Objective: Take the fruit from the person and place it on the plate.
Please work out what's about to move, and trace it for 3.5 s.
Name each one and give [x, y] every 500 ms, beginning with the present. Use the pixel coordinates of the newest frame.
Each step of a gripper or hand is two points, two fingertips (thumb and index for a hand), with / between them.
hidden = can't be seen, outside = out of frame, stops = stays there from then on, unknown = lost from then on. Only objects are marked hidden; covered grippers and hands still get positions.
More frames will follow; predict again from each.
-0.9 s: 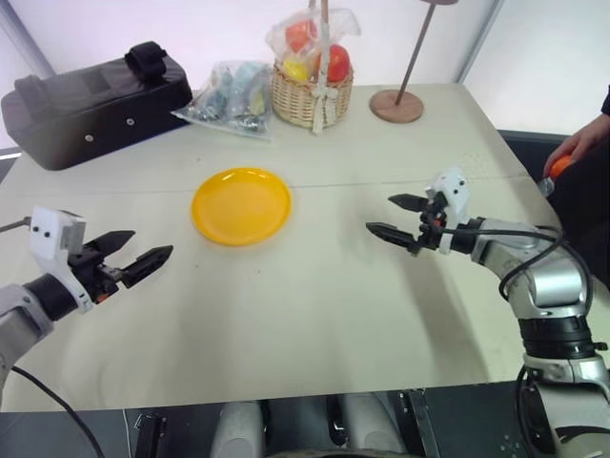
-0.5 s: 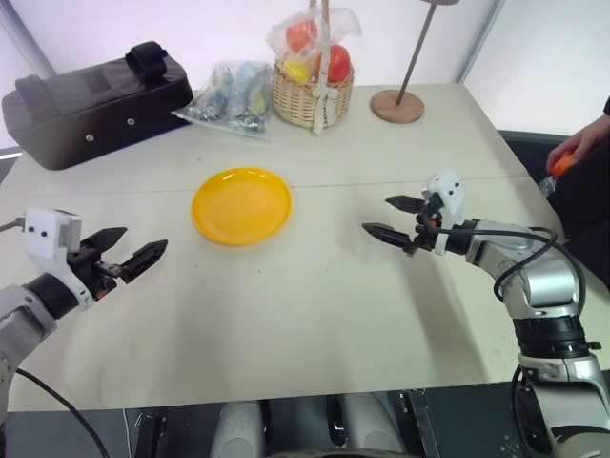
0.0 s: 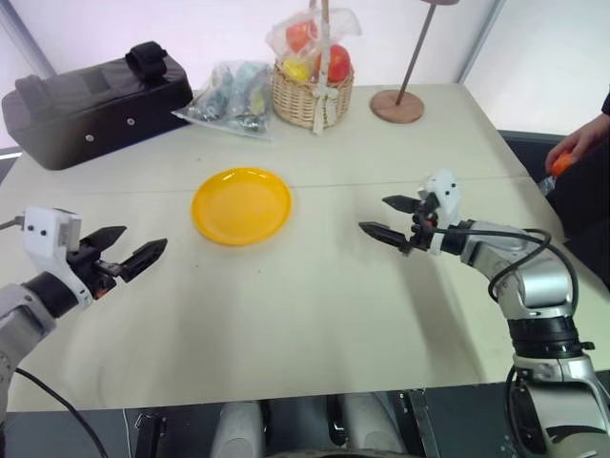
orange fruit: [566, 164] [539, 135] [355, 144] [207, 153] [202, 153] [198, 153] [206, 157] [237, 180]
left gripper: [127, 227]/[168, 239] [125, 219]/[166, 233] [124, 221]/[165, 233] [123, 218]/[164, 229] [150, 186]/[197, 197] [178, 154]/[230, 165] [193, 153]/[242, 162] [227, 176]/[264, 183]
right gripper: [382, 199]/[357, 224] [377, 200]/[355, 225] [374, 197]/[352, 221] [366, 177]/[350, 207] [360, 179]/[343, 209] [354, 181]/[336, 211] [354, 183]/[335, 211] [353, 199]/[334, 225]
person's hand: [572, 159]/[546, 171] [550, 123]/[515, 138] [352, 124]/[344, 141] [192, 126]/[207, 144] [186, 123]/[203, 142] [180, 121]/[199, 141] [239, 128]/[252, 148] [498, 163]/[489, 162]

